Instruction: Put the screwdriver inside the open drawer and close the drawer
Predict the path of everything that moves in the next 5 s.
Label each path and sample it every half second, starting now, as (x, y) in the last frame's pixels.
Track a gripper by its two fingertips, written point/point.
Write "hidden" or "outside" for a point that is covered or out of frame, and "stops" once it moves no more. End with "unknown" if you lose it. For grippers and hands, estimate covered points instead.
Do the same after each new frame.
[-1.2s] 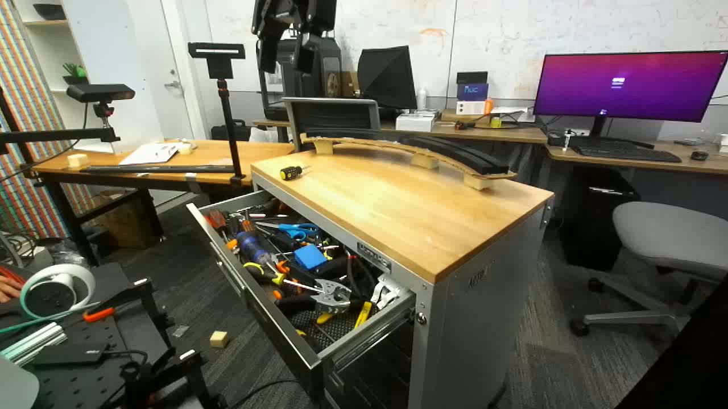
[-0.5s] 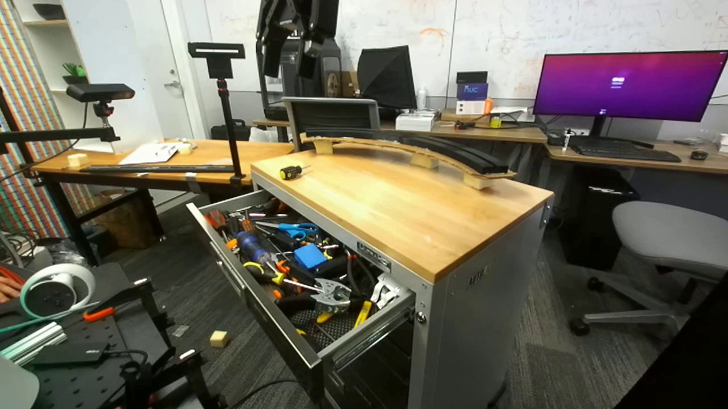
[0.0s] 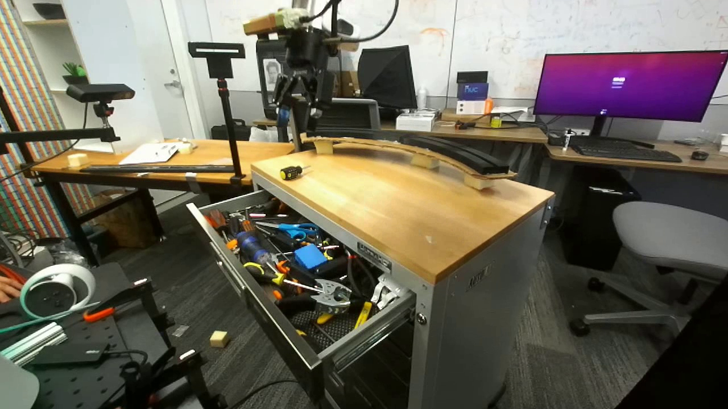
stubby black and yellow screwdriver: (292, 173) (292, 173) (292, 173) (292, 173) (292, 173) (290, 175) (275, 182) (266, 189) (274, 227) (283, 249) (283, 250)
gripper: (310, 131)/(284, 130) (315, 163)/(290, 158) (304, 165)/(279, 156) (299, 173)/(274, 165) (312, 174)/(297, 173) (306, 177)/(304, 176) (288, 189)/(285, 189) (277, 199)/(274, 199) (283, 205)/(274, 206) (294, 200)/(262, 201) (303, 233)/(272, 231)

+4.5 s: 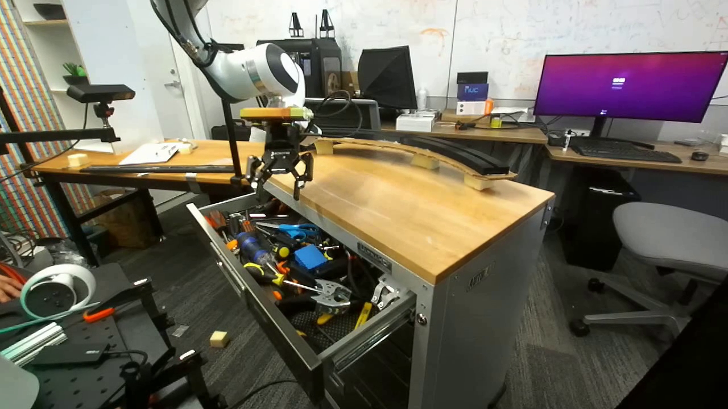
metal tool drawer: (292, 268) (292, 268) (292, 268) (292, 268) (292, 268) (292, 268) (295, 267) (305, 263) (319, 257) (332, 249) (336, 246)
gripper: (296, 199)/(262, 201) (302, 237)/(273, 233) (283, 267)/(278, 263) (287, 282)/(285, 276) (293, 274)/(292, 271) (238, 305)/(238, 302) (250, 334)/(250, 331) (277, 319)/(276, 316) (304, 289)/(303, 287) (326, 273)/(325, 271) (341, 266)/(339, 265)

